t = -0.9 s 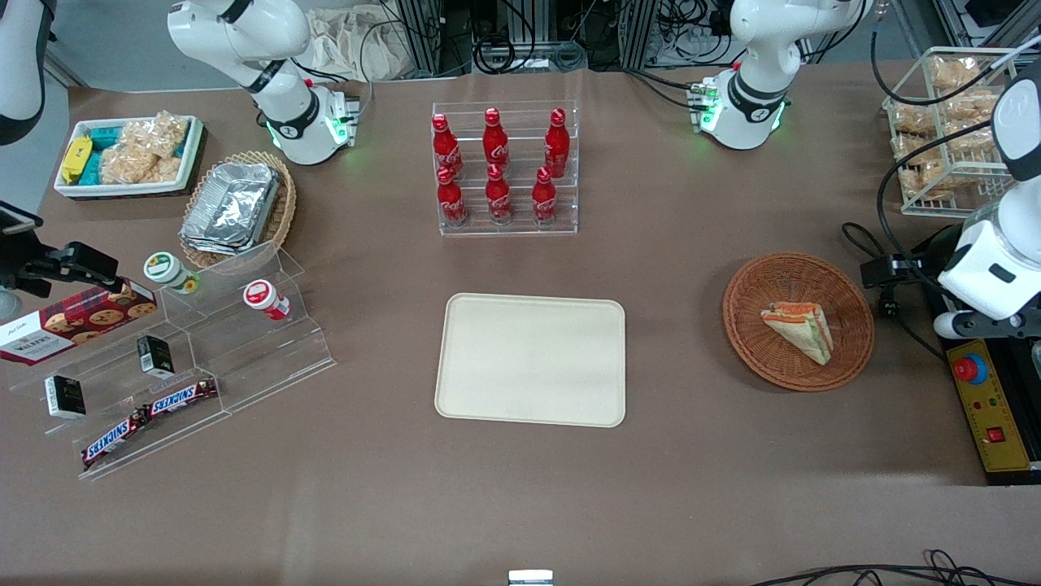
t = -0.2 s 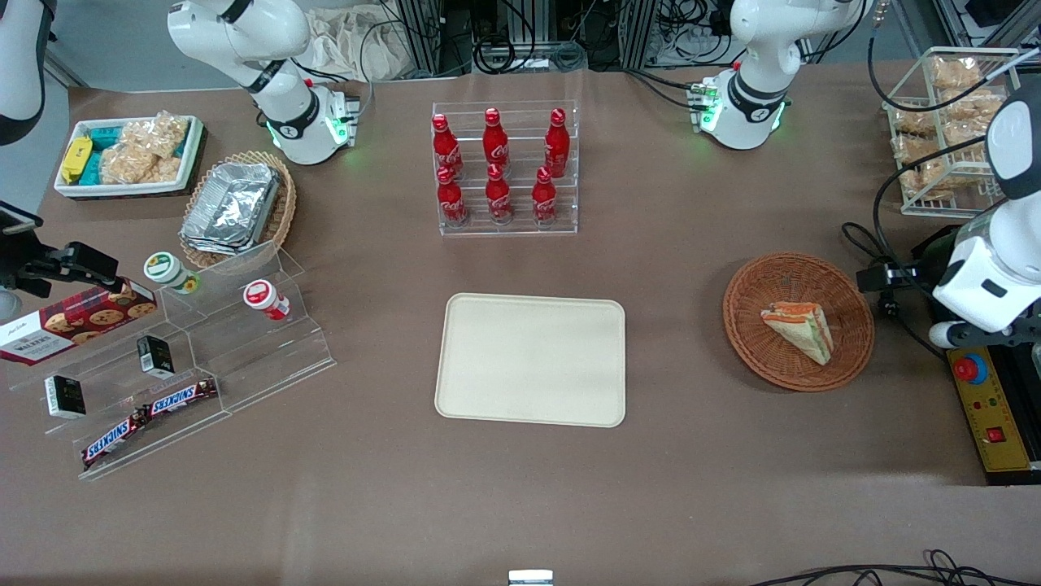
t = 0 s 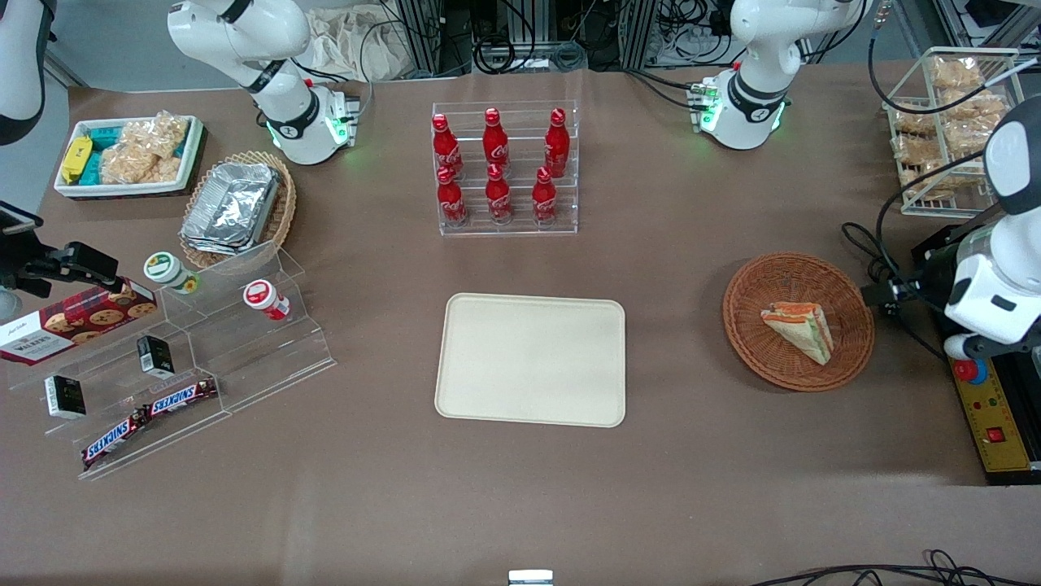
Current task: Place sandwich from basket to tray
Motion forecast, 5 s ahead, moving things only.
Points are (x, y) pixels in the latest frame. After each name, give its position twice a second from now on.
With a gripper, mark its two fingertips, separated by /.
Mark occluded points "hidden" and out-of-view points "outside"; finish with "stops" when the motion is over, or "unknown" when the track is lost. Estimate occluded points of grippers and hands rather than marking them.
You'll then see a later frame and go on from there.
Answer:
wrapped triangular sandwich: (800, 329) (800, 329) (800, 329) (800, 329) (800, 329) (800, 329) (809, 319) (833, 330) (785, 334) (698, 332) hidden
gripper: (868, 308)/(925, 293) (840, 347)/(876, 318) (821, 348)/(845, 316) (814, 345)/(836, 311) (808, 343)/(828, 310) (804, 341)/(819, 312) (814, 324)/(822, 313) (871, 333)/(879, 328) (787, 325)/(797, 323) (661, 338)/(671, 338) (605, 363)/(613, 363)

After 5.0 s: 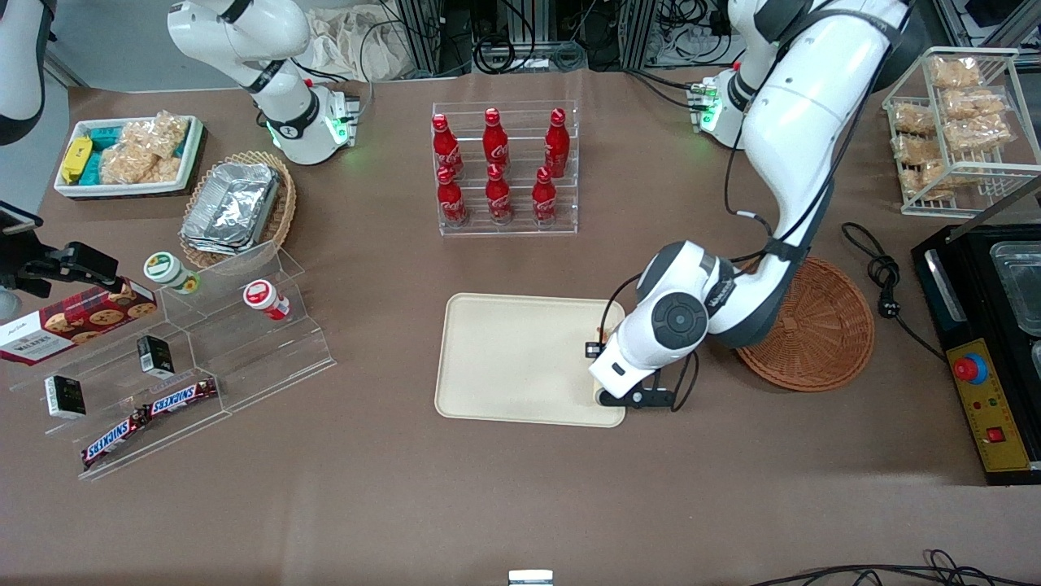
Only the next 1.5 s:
gripper: (606, 361)/(614, 361) (595, 369)/(621, 369) (623, 366)/(671, 362) (738, 302)/(794, 296)

